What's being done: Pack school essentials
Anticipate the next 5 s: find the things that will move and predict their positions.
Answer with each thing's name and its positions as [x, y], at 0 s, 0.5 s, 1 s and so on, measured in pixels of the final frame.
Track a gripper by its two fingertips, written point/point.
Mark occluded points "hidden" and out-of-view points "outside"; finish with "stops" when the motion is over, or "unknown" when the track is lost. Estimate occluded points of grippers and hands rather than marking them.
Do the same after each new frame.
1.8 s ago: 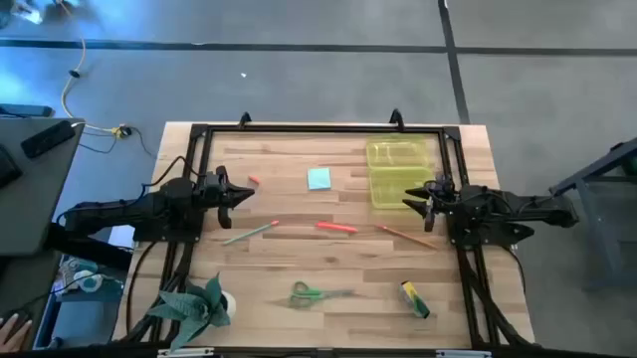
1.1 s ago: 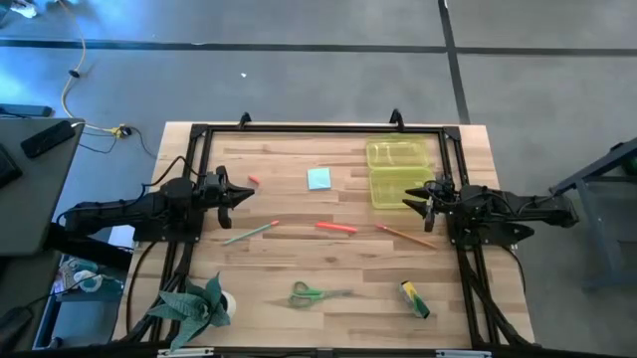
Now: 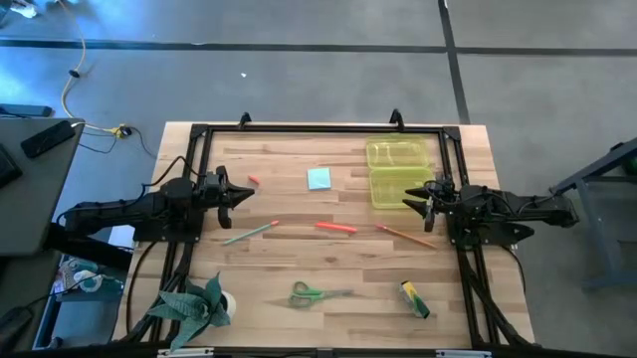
robot's right gripper: [403, 200]/[405, 192] [403, 200]/[405, 192] [403, 200]/[405, 192] [403, 200]/[405, 192] [403, 200]/[405, 192] [403, 200]/[405, 192] [403, 200]/[405, 192] [403, 196]/[405, 189] [404, 188]/[407, 181] [404, 185]/[407, 177] [387, 203]/[391, 195]

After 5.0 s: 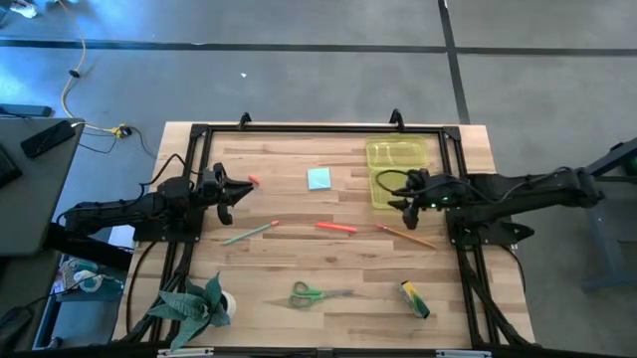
robot's right gripper: [387, 203]/[391, 195] [380, 223]/[386, 213] [381, 230]/[385, 221] [383, 230]/[387, 220] [381, 230]/[385, 221] [383, 229]/[384, 226] [376, 226]/[376, 225] [368, 215]/[368, 214] [379, 190]/[379, 190] stops

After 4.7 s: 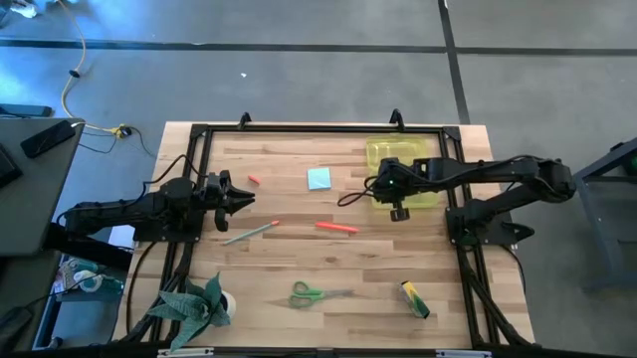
robot's left gripper: [255, 197]/[255, 200] [255, 196]/[255, 200] [255, 196]/[255, 199] [255, 196]/[255, 200] [255, 196]/[255, 200] [255, 191]/[255, 202] [247, 177]/[247, 189] [263, 180]/[265, 192] [274, 195]/[276, 207] [273, 205]/[276, 216] [273, 211]/[276, 222]
robot's right gripper: [379, 195]/[379, 194] [381, 195]/[381, 194] [381, 196]/[380, 192] [382, 195]/[381, 188] [373, 198]/[374, 192] [367, 213]/[369, 207] [370, 217]/[373, 211] [368, 203]/[372, 198] stops

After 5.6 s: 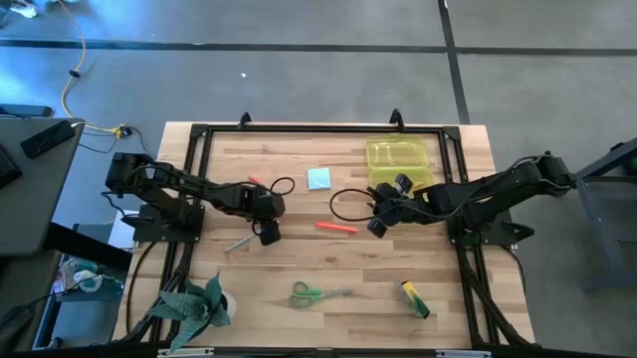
teal pencil: [251, 237] [256, 233] [267, 229] [281, 224] [295, 219] [306, 222] [310, 224] [310, 225] [310, 225] [310, 223] [315, 219]
robot's left gripper: [274, 214]/[277, 225] [274, 221]/[275, 226] [275, 226]/[275, 226] [289, 223]/[289, 224] [311, 213]/[311, 213] [319, 216]/[319, 217] [318, 217]/[318, 218] [318, 216]/[318, 217] [318, 216]/[318, 217] [319, 215]/[318, 217] [319, 205]/[319, 217]
robot's right gripper: [368, 203]/[372, 198] [368, 203]/[372, 198] [368, 203]/[372, 198] [358, 206]/[361, 200] [352, 224]/[353, 216] [342, 229]/[342, 219] [320, 232]/[321, 219] [310, 233]/[310, 220] [306, 230]/[305, 224] [306, 227]/[306, 226] [308, 223]/[308, 223]

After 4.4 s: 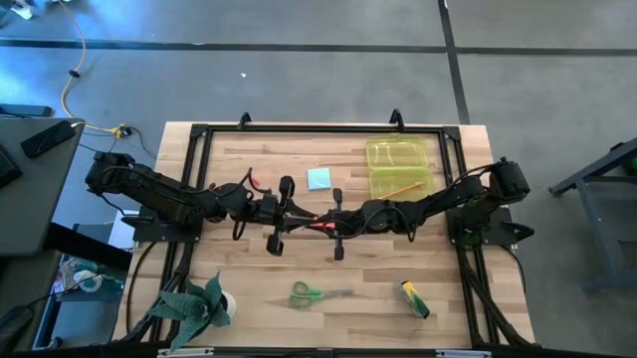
teal pencil: [310, 224] [314, 220] [318, 215] [332, 207] [362, 193] [388, 182] [394, 181] stops
robot's left gripper: [318, 216]/[318, 218] [319, 207]/[319, 217] [316, 208]/[316, 221] [309, 214]/[309, 226] stops
robot's right gripper: [306, 227]/[306, 226] [308, 224]/[308, 223] [311, 220]/[311, 220] [324, 212]/[324, 211] [351, 196]/[351, 195] [381, 176]/[382, 175] [395, 175]/[396, 175] [406, 179]/[406, 178] stops

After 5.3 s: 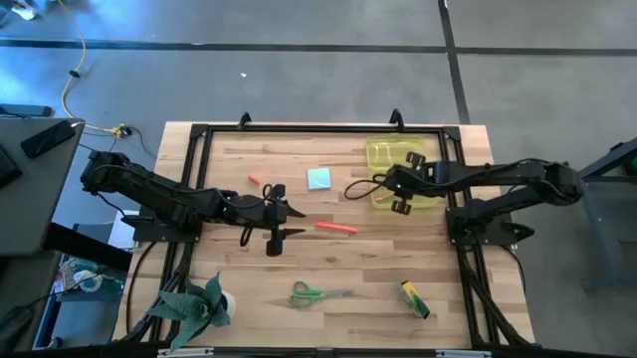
robot's left gripper: [306, 218]/[306, 230] [299, 212]/[300, 224] [278, 202]/[281, 213] [272, 203]/[275, 213] stops
robot's right gripper: [394, 186]/[396, 180] [359, 199]/[361, 194] [351, 209]/[353, 203] [340, 223]/[340, 217] [335, 230]/[335, 223] [334, 233]/[335, 225] [336, 231]/[336, 230] [342, 218]/[342, 217] [362, 179]/[363, 178] [397, 169]/[397, 168] [402, 184]/[403, 183]

